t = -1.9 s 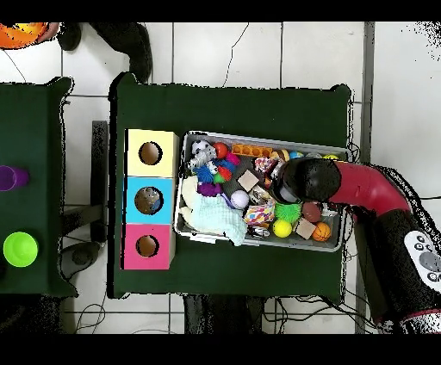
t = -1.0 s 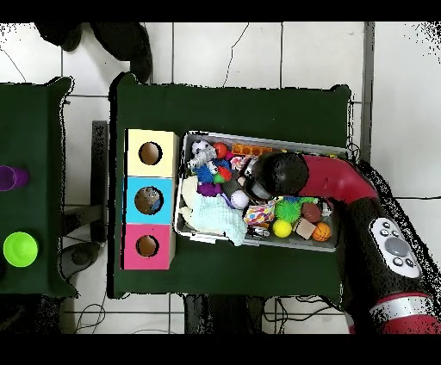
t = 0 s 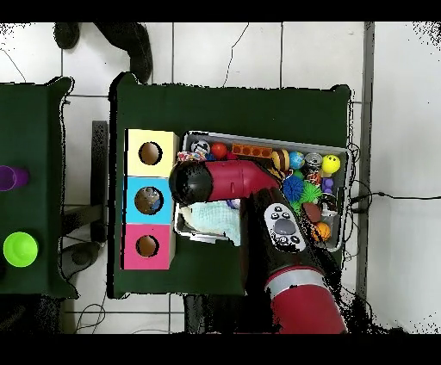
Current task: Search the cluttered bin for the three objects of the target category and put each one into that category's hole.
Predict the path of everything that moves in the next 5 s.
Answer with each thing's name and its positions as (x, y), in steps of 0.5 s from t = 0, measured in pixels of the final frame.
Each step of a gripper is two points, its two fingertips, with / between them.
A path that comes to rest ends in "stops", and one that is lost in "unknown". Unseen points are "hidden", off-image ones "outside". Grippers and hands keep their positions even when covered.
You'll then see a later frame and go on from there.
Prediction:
small polka-dot pouch: (192, 158) (196, 160) (214, 159) (233, 154) stops
gripper: (190, 171)/(203, 176) (203, 171)/(215, 177) (228, 171)/(238, 178) (264, 177)/(272, 186) (268, 179)/(276, 188) (260, 175)/(268, 183) (261, 169)/(269, 177) (262, 166)/(271, 174) (262, 166)/(271, 174) (262, 167)/(270, 175) (262, 171)/(271, 178)

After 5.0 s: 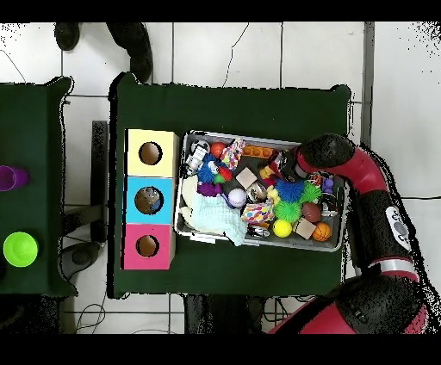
tan plush bear: (268, 173) (269, 175) (273, 176) (279, 179) (281, 178) (278, 178) (278, 178) (278, 178) (275, 181) stops
gripper: (262, 171)/(271, 178) (263, 173)/(272, 179) (264, 175)/(274, 181) (277, 177)/(288, 181) (291, 175)/(304, 178) (298, 170)/(312, 174) (299, 166)/(312, 170) (292, 168)/(304, 171) (285, 173)/(297, 176) (287, 172)/(299, 175) (280, 173)/(291, 176)

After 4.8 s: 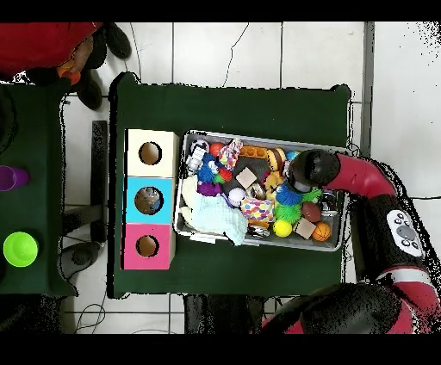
small polka-dot pouch: (230, 154) (230, 154) (221, 152) hidden hidden hidden (224, 153) stops
wooden cube: (246, 178) (246, 178) (243, 183) stops
long orange brick: (248, 151) (247, 150) hidden hidden hidden hidden (229, 149) stops
tan plush bear: (274, 181) hidden hidden hidden hidden hidden hidden hidden (263, 178) stops
gripper: (285, 173)/(296, 176) (270, 171)/(282, 175) (233, 160)/(244, 165) (214, 159)/(224, 166) (217, 157)/(226, 165) (226, 159)/(235, 167) (259, 170)/(267, 179) (261, 179)/(269, 188) (267, 182)/(276, 191) (297, 189)/(307, 199) (328, 194)/(337, 205)

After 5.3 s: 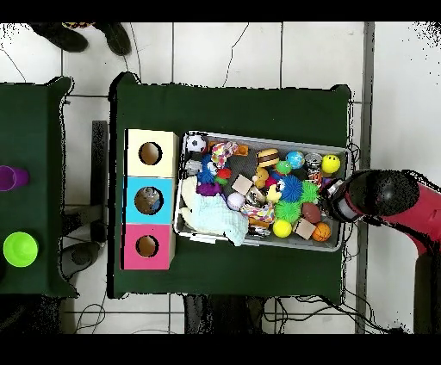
large polka-dot pouch: (258, 213) (258, 213) (258, 213) (258, 213) (258, 213) (258, 213) (257, 213) (255, 211) (252, 209) stops
wooden cube: (242, 185) (242, 185) (242, 185) (242, 185) (242, 185) (242, 185) (240, 183) (237, 178) (234, 174) stops
white baseball: (236, 201) (236, 201) (236, 201) (236, 201) (236, 201) (236, 201) (235, 200) (232, 198) (230, 196) stops
green spiky ball: (288, 210) (288, 210) (288, 210) (284, 210) (284, 209) (285, 209) (281, 207) (275, 204) (269, 200) (268, 200) (266, 197)
blue spiky ball: (290, 188) (290, 188) (290, 188) (288, 186) (288, 185) (288, 185) (285, 182) (279, 178) (274, 174) (274, 173) (271, 172)
tan plush bear: (260, 177) (260, 177) (260, 177) (260, 177) (260, 177) (260, 177) (260, 176) (257, 174) (254, 172) stops
brown toy football: (311, 211) (311, 211) hidden hidden hidden hidden (302, 209) stops
gripper: (326, 197)/(335, 208) (317, 203)/(326, 214) (304, 210)/(314, 218) (291, 210)/(301, 218) (293, 205)/(303, 212) (292, 204)/(302, 211) (288, 201)/(298, 208) (279, 193)/(288, 200) (275, 190)/(283, 198) (275, 189)/(283, 198) (271, 186)/(278, 195)

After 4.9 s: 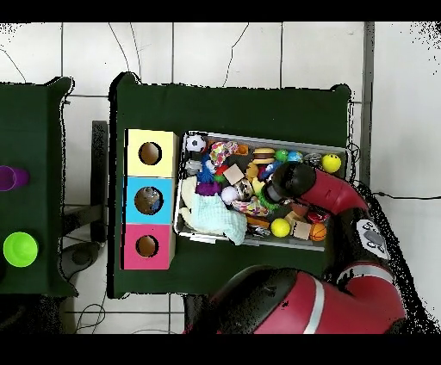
green spiky ball: (267, 198) (261, 192) (257, 187) (256, 186) (257, 187) (257, 189) (257, 189) (259, 189) (263, 188) stops
blue spiky ball: (272, 172) (269, 171) hidden (265, 179) (265, 179) hidden hidden hidden (282, 182) (286, 185) (287, 186)
tan plush bear: (252, 171) (251, 171) hidden (240, 176) (240, 176) (241, 177) hidden (246, 176) (249, 177) stops
gripper: (272, 187)/(280, 197) (260, 176)/(266, 187) (247, 161)/(253, 172) (247, 162)/(252, 173) (248, 162)/(253, 173) (252, 162)/(257, 173) (257, 161)/(260, 172) (264, 170)/(267, 183) (270, 181)/(274, 195) (291, 189)/(294, 202) (310, 213)/(314, 226)

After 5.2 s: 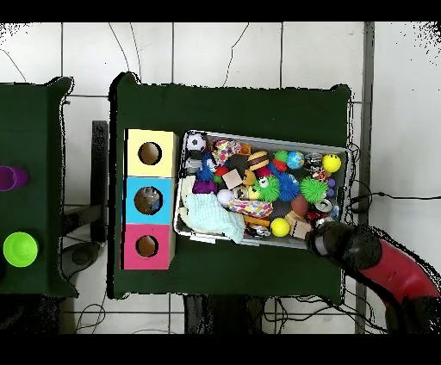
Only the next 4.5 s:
gripper: (316, 223)/(320, 235) (315, 235)/(320, 247) (314, 235)/(320, 247) (322, 234)/(328, 245) (334, 233)/(340, 244) stops

